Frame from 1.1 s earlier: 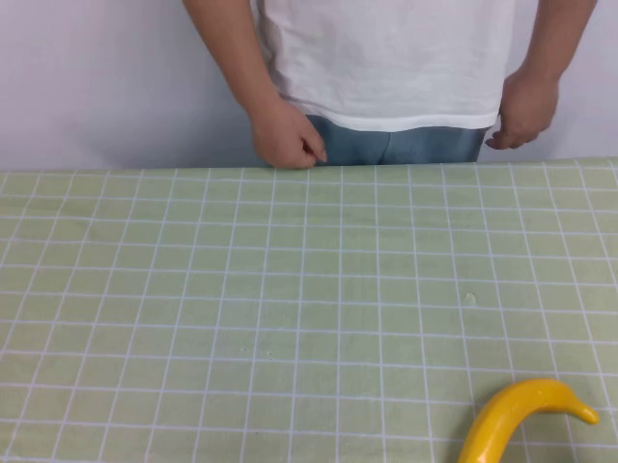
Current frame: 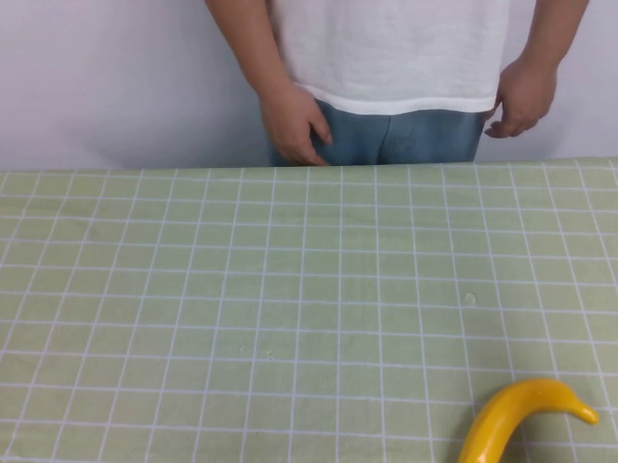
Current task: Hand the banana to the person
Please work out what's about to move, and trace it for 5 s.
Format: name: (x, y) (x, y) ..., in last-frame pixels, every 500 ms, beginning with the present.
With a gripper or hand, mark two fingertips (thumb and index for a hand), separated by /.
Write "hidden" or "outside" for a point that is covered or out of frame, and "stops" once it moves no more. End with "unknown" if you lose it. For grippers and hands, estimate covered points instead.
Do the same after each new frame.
yellow banana: (512, 414) (512, 414) (512, 414) (512, 414) (512, 414) (505, 412) (494, 409) (458, 220) (384, 141) (352, 174) (346, 176)
human hand on the left: (329, 141)/(326, 164) (335, 142)/(338, 162) (339, 143)/(348, 161) (339, 143)/(347, 162) (339, 144)/(347, 162) (339, 145)/(348, 162) (339, 145)/(349, 162) (257, 161)/(320, 248) (253, 139)/(339, 240) (343, 171)/(334, 197) (323, 179)/(318, 206)
human hand on the right: (486, 118)/(486, 132) (484, 119)/(485, 133) (482, 120)/(485, 134) (484, 119)/(487, 131) (487, 117)/(489, 131) (488, 116)/(490, 131) (486, 118)/(489, 131) (488, 116)/(491, 130) outside (502, 118)/(508, 131) outside
robot's right gripper: outside outside outside outside (593, 420)/(606, 388) (554, 426)/(563, 384) (554, 425)/(560, 403) (523, 240)/(539, 218) (440, 162)/(452, 143) (411, 190)/(429, 159) (484, 124)/(492, 115)

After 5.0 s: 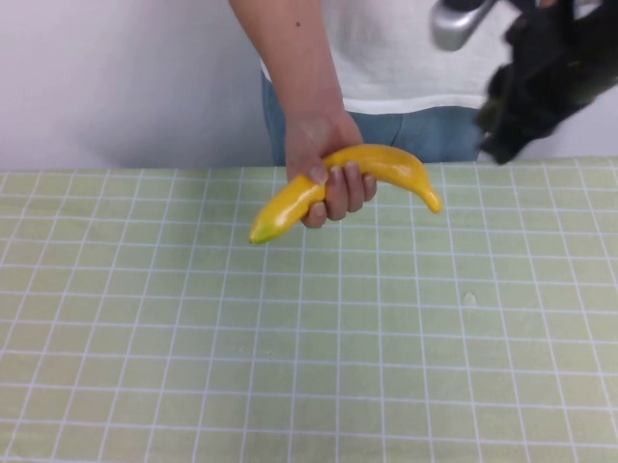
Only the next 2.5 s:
robot's right gripper: (484, 124)/(492, 115) (561, 189)/(561, 188) (606, 243)/(606, 243) outside outside unknown

